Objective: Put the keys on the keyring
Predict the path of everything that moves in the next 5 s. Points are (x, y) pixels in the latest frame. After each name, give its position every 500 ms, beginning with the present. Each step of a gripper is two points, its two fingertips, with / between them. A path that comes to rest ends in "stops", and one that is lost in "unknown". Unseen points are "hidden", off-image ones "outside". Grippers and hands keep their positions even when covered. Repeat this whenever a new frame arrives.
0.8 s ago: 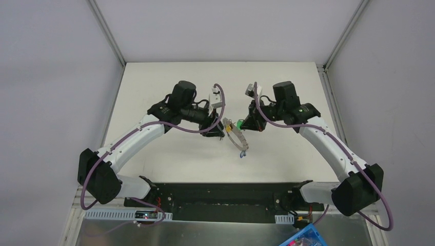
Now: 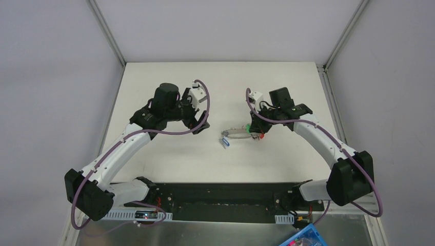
metal keyring plate with tagged keys: (241, 135) (242, 121) (236, 118) (235, 122) (232, 125) (229, 130) (228, 133) (228, 133) (230, 130) (239, 122) (245, 118)
key with green tag: (249, 128) (244, 112) (238, 117) (233, 125) (229, 129) (225, 142) (222, 152) (221, 152) (224, 149) (231, 138) (236, 133)
robot's left gripper: (199, 108)/(210, 124) (188, 101)/(203, 114) (183, 102)/(198, 114) (180, 103)/(196, 115) (178, 105)/(194, 117) (175, 104)/(192, 115) (174, 103)/(190, 116) (172, 103)/(189, 116) (171, 103)/(188, 116) (171, 104)/(188, 117) (168, 102)/(186, 116)
robot's right gripper: (250, 130)/(250, 130) (245, 115)/(246, 115) (240, 115)/(240, 115) (233, 126)/(233, 126) (229, 129)/(229, 129) (226, 143)/(226, 143) (224, 151)/(229, 147) (231, 135)/(237, 131) (232, 133)/(238, 129) (241, 119)/(248, 116) (247, 113)/(261, 109)

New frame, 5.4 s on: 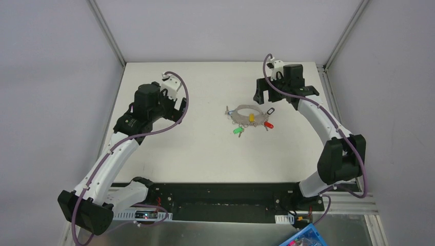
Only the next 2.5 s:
robot's left gripper: (165, 98)/(184, 109) (167, 100)/(187, 107) (163, 103)/(183, 113) (152, 109)/(174, 119) (150, 108)/(172, 116) (150, 109)/(172, 115)
robot's right gripper: (255, 98)/(271, 94) (270, 103)/(288, 102) (271, 108)/(290, 107) (272, 106)/(291, 104) (277, 105)/(296, 104) (277, 106)/(296, 104)

